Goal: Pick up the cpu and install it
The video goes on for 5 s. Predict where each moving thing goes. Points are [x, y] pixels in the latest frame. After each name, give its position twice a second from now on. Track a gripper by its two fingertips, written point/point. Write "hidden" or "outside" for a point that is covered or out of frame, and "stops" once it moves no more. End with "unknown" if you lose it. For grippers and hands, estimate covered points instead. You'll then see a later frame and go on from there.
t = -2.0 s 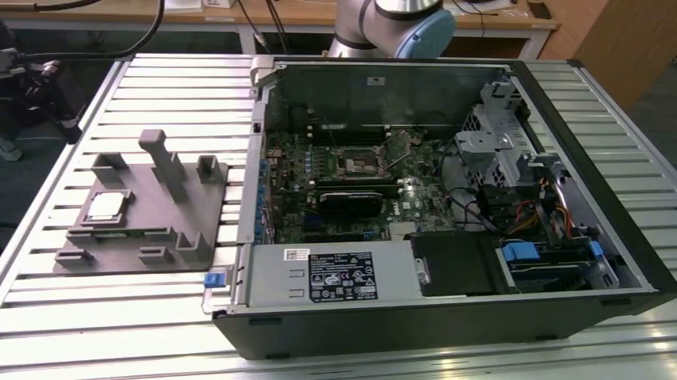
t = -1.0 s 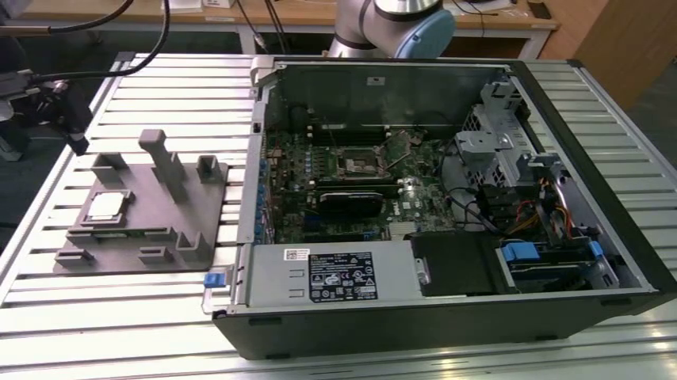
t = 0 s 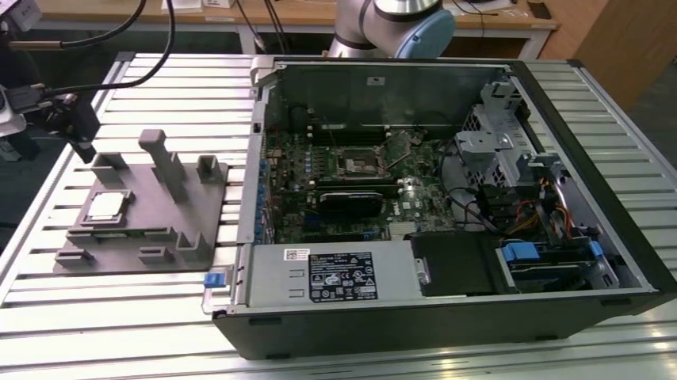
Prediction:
gripper: [94, 164]/[43, 162] [97, 168]/[47, 166] [99, 172]/[50, 170] [101, 179]/[52, 177] [105, 181]/[56, 179] [106, 184]/[58, 182] [108, 186]/[60, 184] [109, 188]/[61, 186] [111, 190]/[64, 189] [114, 194]/[67, 193] [116, 196]/[70, 195]

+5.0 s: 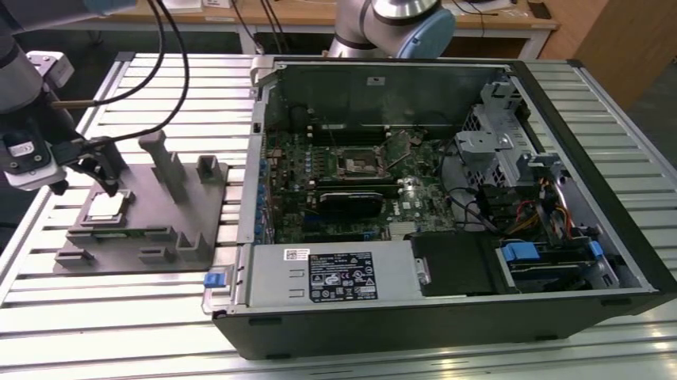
gripper: [116, 196]/[70, 195] [119, 198]/[74, 197] [121, 199]/[76, 198] [123, 201]/[78, 201] [125, 204]/[80, 204] [126, 206]/[82, 205] [127, 207]/[84, 207] [129, 209]/[86, 208] stops

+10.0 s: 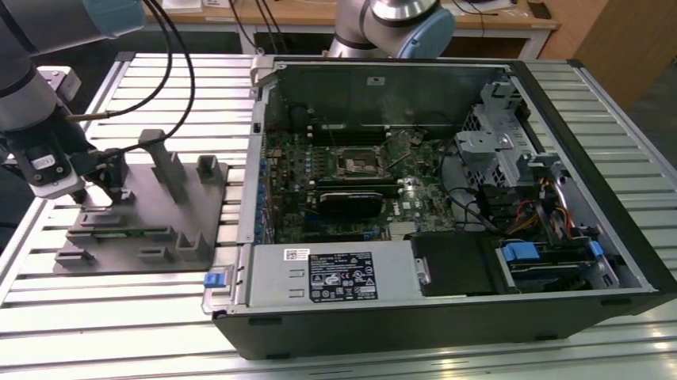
silver square CPU: [98, 196] [98, 196] [97, 196] [96, 194] [95, 193] [93, 192] [91, 189] [88, 186] [84, 181] [80, 175] [78, 173]
gripper: [120, 202]/[89, 203] [119, 202]/[89, 203] [119, 201]/[88, 202] [118, 200]/[87, 201] [117, 199]/[87, 200] [117, 198]/[86, 199] [115, 197]/[84, 197] [112, 192]/[81, 193] [109, 187]/[77, 188] [105, 183]/[73, 183] [104, 180]/[71, 181]

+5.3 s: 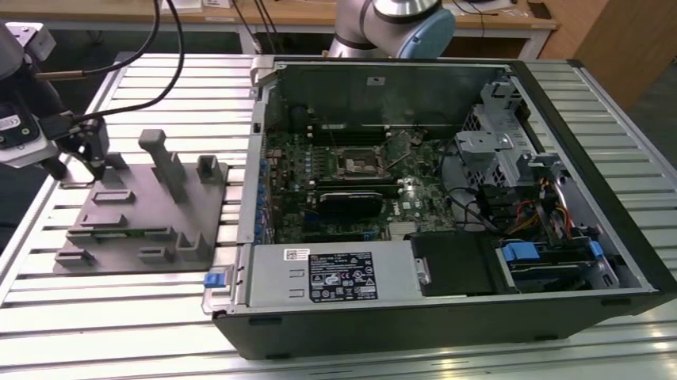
silver square CPU: [77, 172] [76, 170] [74, 168] [72, 166] [70, 164] [67, 161] [63, 157] [58, 152] [54, 147] [49, 142] [45, 137]
gripper: [103, 179]/[70, 180] [102, 177]/[68, 178] [101, 176]/[67, 176] [99, 174]/[66, 175] [97, 171]/[63, 171] [94, 167]/[60, 168] [91, 163]/[56, 164] [88, 159]/[52, 159] [84, 153]/[48, 154] [80, 148]/[44, 149] [77, 144]/[40, 145]

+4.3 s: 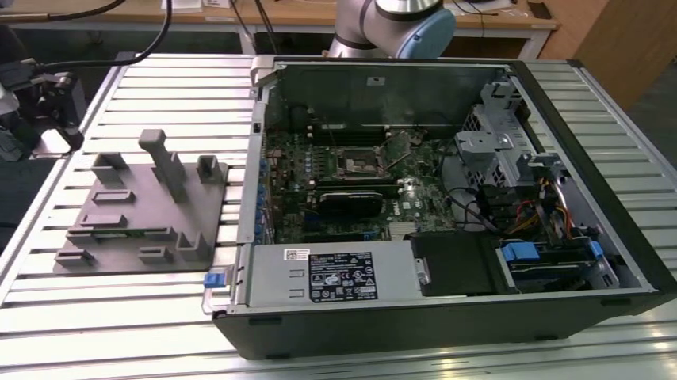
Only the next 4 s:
silver square CPU: [51, 144] [47, 139] [42, 134] [38, 129] [33, 124] [29, 118] [23, 112] [18, 106] [11, 97]
gripper: [82, 150]/[45, 151] [79, 146]/[41, 146] [75, 142]/[38, 142] [72, 136]/[33, 137] [68, 132]/[29, 132] [64, 126]/[25, 126] [61, 121]/[20, 121] [56, 115]/[15, 115] [50, 107]/[8, 107]

